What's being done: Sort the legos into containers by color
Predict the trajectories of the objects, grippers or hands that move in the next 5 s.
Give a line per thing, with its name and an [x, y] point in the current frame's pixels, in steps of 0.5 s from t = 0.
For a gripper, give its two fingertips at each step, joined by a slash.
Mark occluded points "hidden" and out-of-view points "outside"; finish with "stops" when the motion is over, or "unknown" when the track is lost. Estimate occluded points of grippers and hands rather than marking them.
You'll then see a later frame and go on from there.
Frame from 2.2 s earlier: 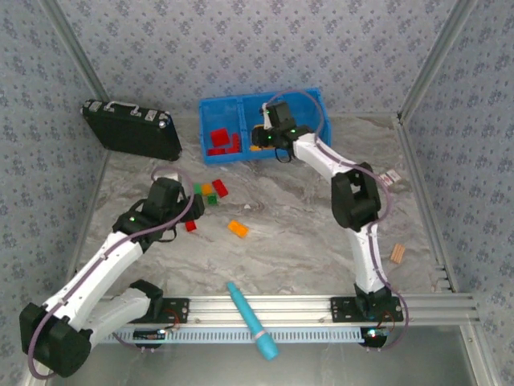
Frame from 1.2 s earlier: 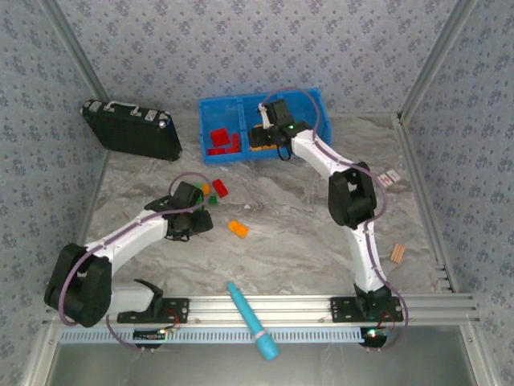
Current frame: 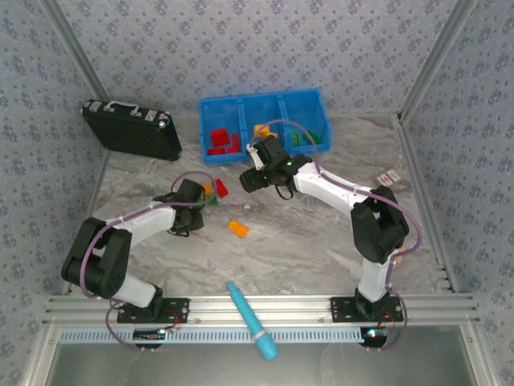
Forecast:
long red lego brick: [220, 188] [220, 188] [220, 188] [221, 189] [222, 189] [229, 188] [230, 172] [217, 140] stops
robot's left gripper: [186, 225]/[194, 223] [192, 150]/[200, 148] [215, 146]/[222, 144] [210, 135]/[226, 129] [161, 119]/[179, 111] [138, 153]/[156, 144] [144, 167]/[161, 159] [190, 208]/[206, 200] [188, 214]/[204, 206] [191, 206]/[206, 200] [195, 208]/[203, 205]
robot's right gripper: [247, 181]/[265, 172] [245, 185]/[262, 176] [232, 191]/[250, 182] [220, 191]/[237, 181] [213, 189]/[228, 181] [223, 183]/[230, 180] [229, 173]/[236, 170] [220, 130]/[229, 128] [219, 135]/[230, 131] [235, 141]/[248, 135] [270, 156]/[288, 149]

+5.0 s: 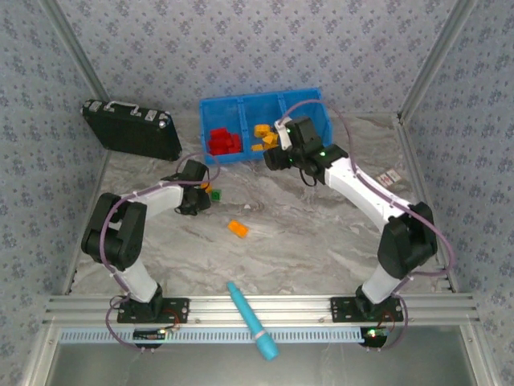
long orange lego brick: [238, 228] [238, 228] [238, 228] [238, 228] [238, 228] [238, 228] [238, 228] [246, 217] hidden hidden [255, 136]
robot's left gripper: [195, 208]/[203, 205] [209, 180]/[216, 178] [290, 119]/[297, 118] [295, 132]/[306, 129] [272, 116]/[287, 115] [161, 126]/[179, 120] [136, 168]/[155, 159] [150, 177]/[167, 167] [177, 189]/[192, 181] [188, 191]/[203, 183] [194, 191]/[208, 184]
robot's right gripper: [270, 155]/[288, 148] [310, 170]/[331, 167] [327, 197]/[348, 200] [327, 210]/[347, 215] [308, 212]/[328, 214] [243, 230]/[262, 214] [232, 239]/[246, 220] [240, 226]/[245, 219] [266, 150]/[273, 146] [253, 132]/[263, 128] [253, 128]/[268, 121]

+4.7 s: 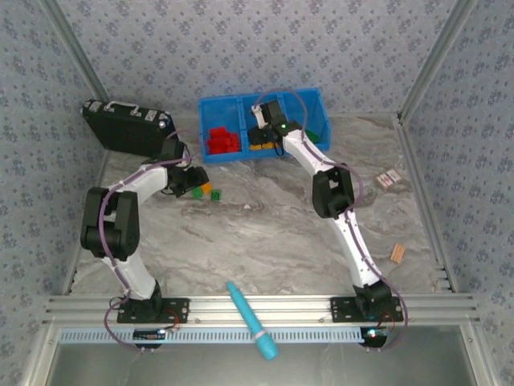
green lego brick: [197, 191] [199, 192] hidden hidden hidden hidden hidden hidden hidden hidden [304, 124]
robot's left gripper: [189, 189]/[204, 182] [194, 192]/[208, 185] [192, 191]/[207, 184] [190, 196]/[206, 190] [189, 200]/[204, 195] [190, 200]/[203, 196] [190, 199]/[203, 196] [191, 197]/[199, 196] [194, 195]/[200, 195] [210, 155]/[216, 156] [289, 128]/[295, 129]
robot's right gripper: [254, 135]/[266, 130] [255, 111]/[274, 103] [281, 117]/[300, 113] [280, 125]/[297, 124] [278, 133]/[296, 132] [279, 137]/[298, 135] [277, 129]/[298, 125] [280, 133]/[300, 129] [290, 142]/[312, 138] [297, 156]/[319, 151] [321, 186]/[345, 189]

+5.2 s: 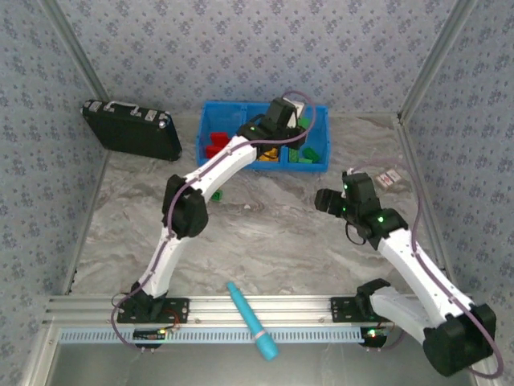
green lego brick: [304, 124] [310, 142] stops
small orange lego brick: hidden hidden [212, 183] hidden [213, 185] [213, 186] [213, 186] hidden [260, 154] stops
robot's left gripper: [296, 134]/[301, 135] [292, 140]/[305, 143] [235, 138]/[250, 141] [200, 180]/[214, 182] [203, 182]/[218, 182] [208, 181]/[219, 181] [208, 182]/[215, 182] [242, 139]/[250, 140] [252, 139]/[265, 140] [168, 91]/[187, 89] [118, 151]/[142, 145]
robot's right gripper: [321, 196]/[344, 201] [313, 204]/[336, 208] [298, 206]/[321, 208] [269, 199]/[294, 196] [258, 186]/[283, 182] [260, 189]/[285, 184] [264, 197]/[290, 191] [282, 209]/[308, 205] [282, 205]/[308, 202] [226, 204]/[250, 197] [210, 200]/[233, 193]

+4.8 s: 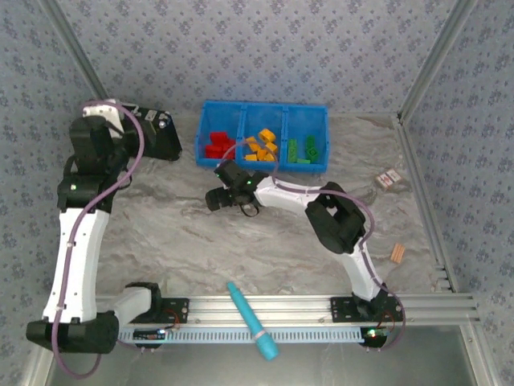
blue three-compartment bin: [263, 136] [263, 136] [263, 136] [263, 136] [263, 136] [263, 136] [261, 134] [254, 150] [258, 165] stops
small red lego brick: [222, 150] [222, 150] [222, 150] [222, 150] [222, 150] [222, 150] [222, 151] [218, 172] [222, 193] stops
long red lego brick: [214, 149] [214, 149] [214, 149] [214, 149] [214, 149] [214, 149] [212, 150] [207, 173] [211, 194] stops
long green lego brick: [304, 161] [304, 161] [304, 161] [304, 161] hidden [304, 161] [304, 158] [304, 160] [305, 172] stops
long orange lego brick: [253, 145] [253, 145] [253, 145] [253, 145] [253, 145] [253, 145] [252, 143] [247, 159] [247, 173] stops
green lego brick: [310, 142] [310, 142] [310, 142] [310, 142] hidden hidden hidden hidden [301, 156] stops
small orange lego brick: [260, 154] [260, 154] [260, 154] [260, 154] [260, 154] [260, 154] [260, 152] [258, 165] [260, 180] stops
robot's left gripper: [122, 131]/[145, 126] [118, 155]/[142, 150] [119, 156]/[143, 151] [126, 169]/[148, 164] [137, 203]/[157, 195] [119, 221]/[146, 206] [116, 212]/[144, 198] [136, 204]/[164, 197] [151, 189]/[178, 188] [147, 185]/[174, 184] [147, 185]/[174, 184]
robot's right gripper: [213, 201]/[236, 194] [211, 198]/[231, 192] [218, 195]/[229, 191] [229, 195]/[236, 193] [272, 153]/[280, 152] [303, 150]/[311, 150] [295, 150]/[319, 150] [294, 148]/[320, 144] [326, 172]/[356, 171] [335, 174]/[365, 176] [344, 191]/[373, 192]

